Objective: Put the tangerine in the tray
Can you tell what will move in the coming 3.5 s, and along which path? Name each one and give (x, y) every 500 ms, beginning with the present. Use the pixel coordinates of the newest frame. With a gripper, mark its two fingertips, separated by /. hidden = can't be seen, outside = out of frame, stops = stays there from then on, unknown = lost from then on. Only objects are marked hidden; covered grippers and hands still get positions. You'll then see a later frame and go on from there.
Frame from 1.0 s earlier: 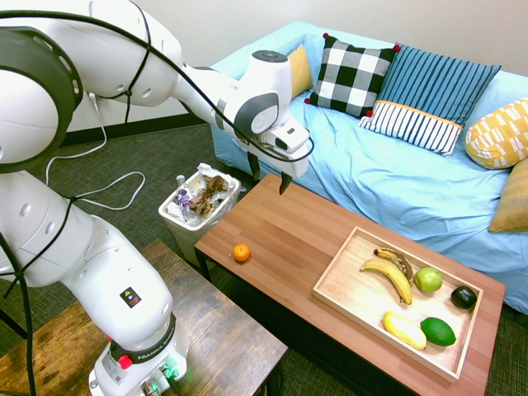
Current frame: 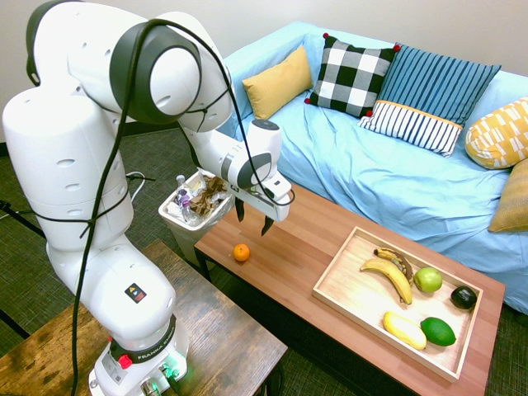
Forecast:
orange tangerine: (241, 252) (241, 252) (241, 252) (241, 252) (247, 248) (322, 243) (372, 281) (381, 290)
gripper: (264, 231)/(244, 218) (256, 248)/(237, 235) (251, 257)/(233, 244) (250, 258)/(234, 246) (254, 249)/(246, 242) (330, 248)/(321, 239) (380, 291)/(372, 281) (385, 296)/(377, 286)

